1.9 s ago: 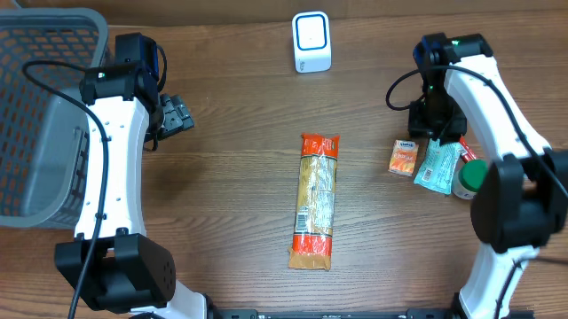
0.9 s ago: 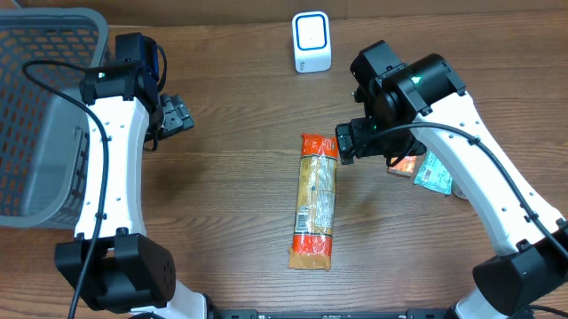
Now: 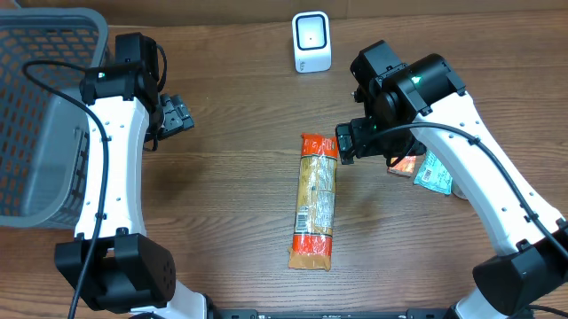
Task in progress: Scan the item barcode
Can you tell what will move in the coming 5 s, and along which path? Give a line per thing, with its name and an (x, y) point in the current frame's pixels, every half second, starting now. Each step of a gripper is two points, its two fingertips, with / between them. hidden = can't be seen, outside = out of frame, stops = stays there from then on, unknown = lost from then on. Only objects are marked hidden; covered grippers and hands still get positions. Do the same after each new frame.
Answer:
robot's right gripper: (345, 159)/(392, 152) (345, 159)/(392, 152) (345, 159)/(392, 152) (345, 159)/(392, 152) (330, 133)/(376, 126) (306, 99)/(350, 97) (311, 144)/(352, 146) (312, 171)/(340, 174) (308, 194)/(336, 198) (306, 194)/(335, 198) (289, 198)/(317, 203)

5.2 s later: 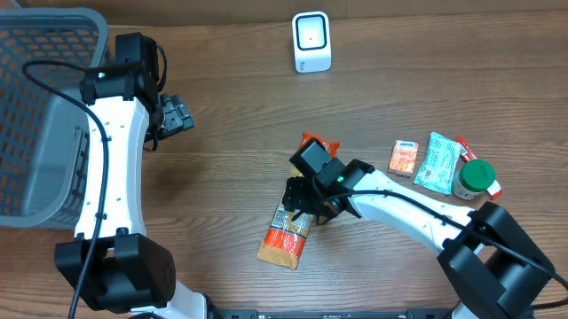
spaghetti packet with orange ends: (300, 200) (300, 200) (304, 201) (329, 200) (335, 199) (334, 196) hidden hidden hidden hidden (304, 6)
robot's right gripper: (285, 204)/(311, 207) (290, 178)/(327, 187) (295, 196)/(330, 201) (324, 192)/(361, 194) (325, 178)/(356, 185) (335, 179)/(338, 179) (330, 152)/(334, 151) (349, 75)/(354, 73) outside outside outside

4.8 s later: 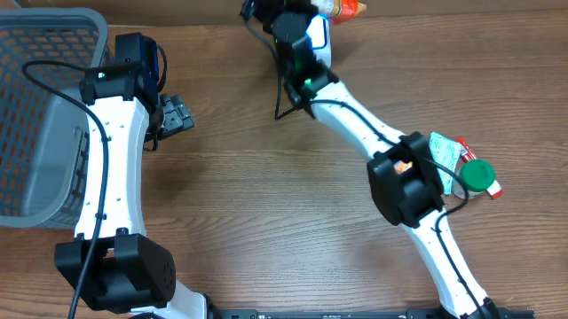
spaghetti packet with orange ends: (306, 4) (302, 9) (297, 14) (324, 26) (367, 107) (376, 166) (385, 170) (393, 175) (399, 177) stops
small orange tissue pack: (403, 158) (403, 158) (403, 158) (403, 158) (403, 158) (405, 158) (414, 160) (422, 163) (428, 164) stops
teal packet: (438, 163) (438, 163) (438, 163) (438, 163) (438, 163) (440, 163) (446, 165) (452, 166) stops
jar with green lid: (473, 179) (473, 179) (473, 179) (473, 179) hidden (474, 179) (482, 180) (489, 180) stops
robot's right gripper: outside (275, 8)/(277, 5) (281, 7)/(284, 5) (304, 7)/(307, 4) (372, 101)/(377, 100) (379, 149)/(383, 149) (393, 157)/(413, 154) (388, 129)/(436, 128) (387, 128)/(435, 127) (389, 124)/(438, 124) (467, 86)/(534, 97)

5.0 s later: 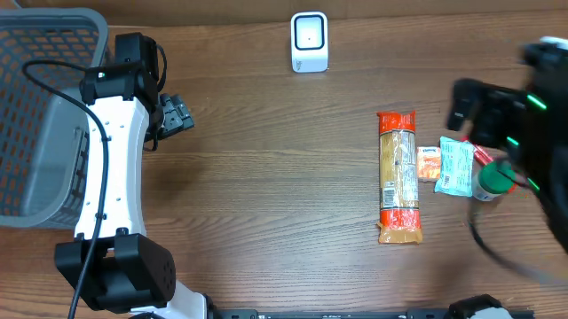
robot's left gripper: (133, 145)/(178, 127) (133, 145)/(178, 127) (133, 145)/(178, 127) (133, 145)/(178, 127) (133, 145)/(178, 127) (133, 145)/(178, 127) (133, 145)/(178, 127) (122, 141)/(169, 120) (60, 207)/(122, 170) (97, 253)/(155, 224) (102, 184)/(161, 178)
robot's right gripper: (467, 86)/(534, 97) (504, 157)/(566, 164) (490, 170)/(539, 166) (454, 168)/(491, 169) (439, 175)/(476, 180) stops

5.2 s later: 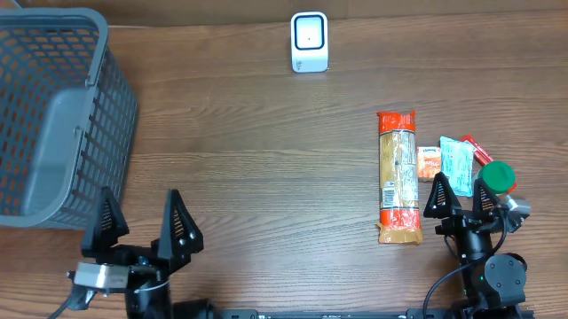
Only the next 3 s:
robot's left gripper: (109, 186)/(169, 188) (143, 174)/(193, 174) (170, 187)/(211, 179) (168, 191)/(213, 184) stops

